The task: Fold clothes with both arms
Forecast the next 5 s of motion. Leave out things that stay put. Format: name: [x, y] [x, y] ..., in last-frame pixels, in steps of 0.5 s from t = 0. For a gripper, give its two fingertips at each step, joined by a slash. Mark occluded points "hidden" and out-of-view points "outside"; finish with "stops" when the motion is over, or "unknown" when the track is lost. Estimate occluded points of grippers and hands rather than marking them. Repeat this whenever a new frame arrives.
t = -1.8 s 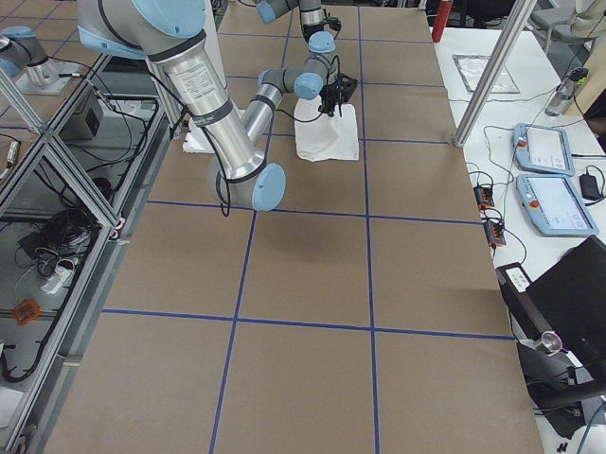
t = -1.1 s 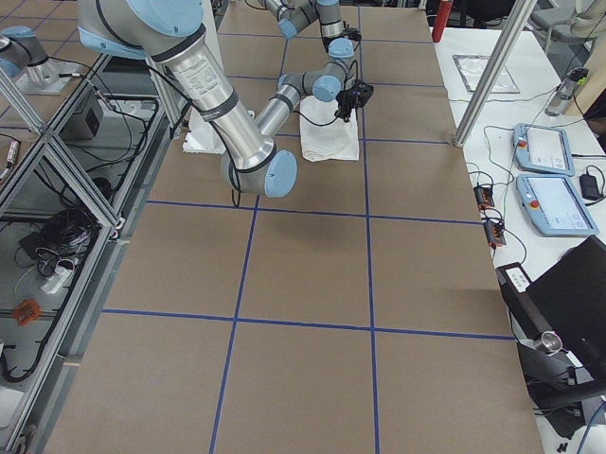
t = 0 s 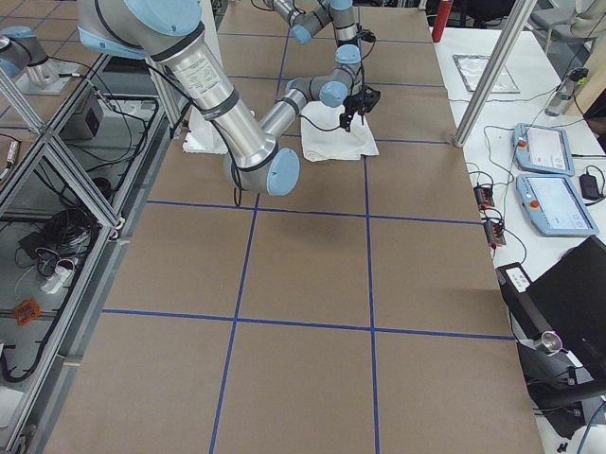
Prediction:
robot's left gripper: [350, 79]/[359, 84] [357, 69]/[365, 75] [362, 63]/[368, 69] [363, 61]/[369, 68] [367, 54]/[371, 61] [378, 19]/[376, 29] outside outside outside outside outside
robot's right gripper: [359, 116]/[348, 132] [345, 118]/[339, 134] [343, 123]/[343, 137] [364, 120]/[365, 133] [385, 118]/[388, 132] [402, 162]/[412, 178] [383, 237]/[396, 260] [357, 278]/[368, 306] [349, 290]/[357, 320] [351, 284]/[352, 317] [338, 281]/[336, 315]

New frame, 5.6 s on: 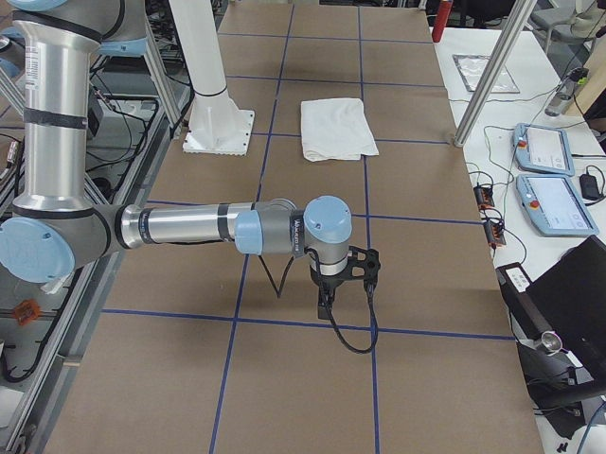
robot's right gripper: [331, 280]/[327, 314] [325, 285]/[320, 317] [314, 288]/[313, 321] [311, 289]/[311, 322] [313, 290]/[313, 323] [313, 293]/[313, 326] [317, 305]/[319, 339] [322, 298]/[322, 331] [323, 295]/[322, 328] [325, 290]/[325, 323] [325, 289]/[325, 322]

